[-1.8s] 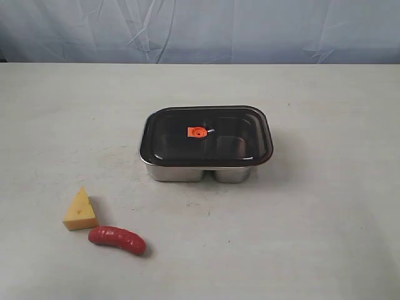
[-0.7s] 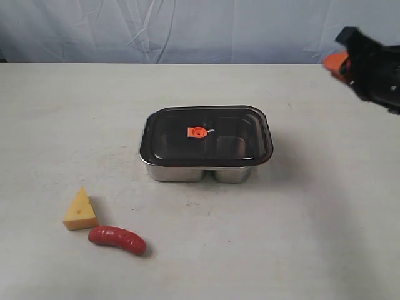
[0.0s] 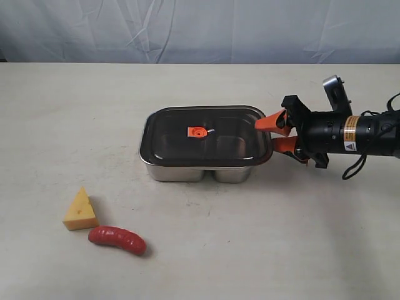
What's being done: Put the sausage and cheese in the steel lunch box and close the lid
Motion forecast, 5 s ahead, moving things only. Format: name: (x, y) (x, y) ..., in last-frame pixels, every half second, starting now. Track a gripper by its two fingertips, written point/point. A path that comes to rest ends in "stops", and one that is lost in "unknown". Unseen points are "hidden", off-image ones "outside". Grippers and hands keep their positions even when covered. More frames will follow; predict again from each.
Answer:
tinted lid with orange seal: (206, 136) (206, 136) (204, 105) hidden hidden hidden (366, 191) (314, 209) (306, 219) (308, 221) (308, 228)
robot's right gripper: (258, 123)/(270, 143) (259, 133)/(263, 140) (254, 112)/(257, 119) (275, 19)/(279, 24) outside outside (360, 181)/(370, 173) (262, 230)/(265, 228) (260, 244)/(284, 231) (260, 232)/(300, 212) (250, 247)/(288, 226)

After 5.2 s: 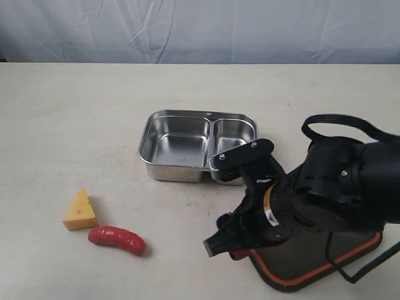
red sausage: (118, 239) (118, 239) (118, 239) (117, 242) (117, 244) (133, 208) (176, 114) (187, 151) stops
robot's right gripper: (227, 240)/(264, 220) (148, 235)/(181, 207) (109, 246)/(137, 216) (101, 259)/(126, 227) (113, 260)/(125, 242) (104, 218)/(116, 198) (168, 120)/(185, 110) (174, 141)/(194, 129) (111, 136)/(140, 124) (67, 177)/(98, 164) (67, 208)/(98, 194)

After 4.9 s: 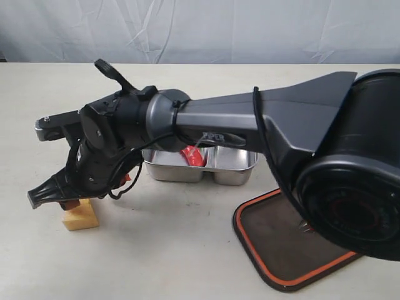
yellow cheese wedge: (81, 212) (79, 211) (79, 211) (80, 211) (80, 211) (113, 175) (154, 130) (195, 84) (216, 119) (237, 136) (232, 148)
robot's right gripper: (66, 203)/(97, 189) (67, 206)/(98, 194) (61, 197)/(92, 184) (64, 199)/(96, 188) (63, 200)/(95, 188) (81, 223)/(106, 210) (85, 153)/(110, 137) (174, 85)/(199, 77) (197, 124)/(221, 116) (217, 134)/(241, 130) (218, 135)/(242, 130)

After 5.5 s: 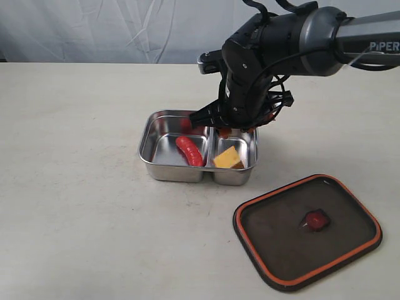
tinted lid with orange seal: (308, 231) (308, 231) (308, 231) (308, 231) (308, 231) (308, 231) (302, 225) (298, 221) (296, 224) (290, 221) (281, 203)
robot's right gripper: (223, 134)/(247, 128) (228, 128)/(273, 110) (263, 136)/(322, 113) (254, 169)/(298, 153) (319, 135)/(338, 128) (334, 180)/(363, 176) (329, 205)/(357, 199) (345, 206)/(347, 205) (350, 206)/(352, 206) (341, 190)/(342, 189) (337, 170)/(338, 170)

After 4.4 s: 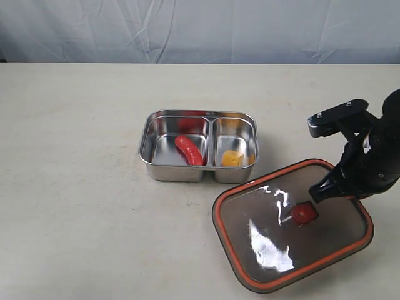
tinted lid with orange seal: (292, 224) (281, 209) (285, 180) (279, 179) (258, 191) (245, 196) (242, 198) (240, 196) (238, 188) (235, 167) (206, 103)
robot's left gripper: outside outside outside outside (86, 99)/(86, 99) (165, 136)/(175, 137) (202, 157)/(213, 169) (205, 169)/(219, 177) (210, 165)/(216, 167) (212, 155)/(218, 157) (192, 79)/(199, 85)
robot's right gripper: (345, 194)/(346, 193) (336, 178)/(337, 177) (351, 139)/(352, 138) (349, 137)/(351, 136) (316, 142)/(318, 141) (302, 135)/(303, 134) (300, 134)/(301, 133) (300, 135)/(301, 133) (297, 130)/(298, 129) (285, 138)/(311, 115) (391, 99)/outside

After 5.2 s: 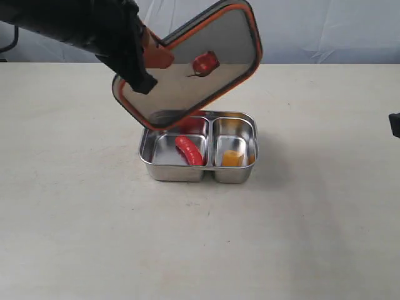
tinted lid with orange seal: (188, 66) (214, 91) (212, 106) (210, 120) (203, 132) (205, 137) (202, 142) (202, 145) (202, 139) stops
robot's left gripper: (167, 53)/(173, 62) (192, 74)/(191, 87) (197, 93)/(195, 105) (195, 112)/(192, 123) (187, 128)/(185, 139) (186, 136)/(183, 160) (182, 139)/(178, 172) (184, 148)/(180, 180) (191, 137)/(188, 170) (195, 134)/(193, 167) (191, 140)/(188, 172)

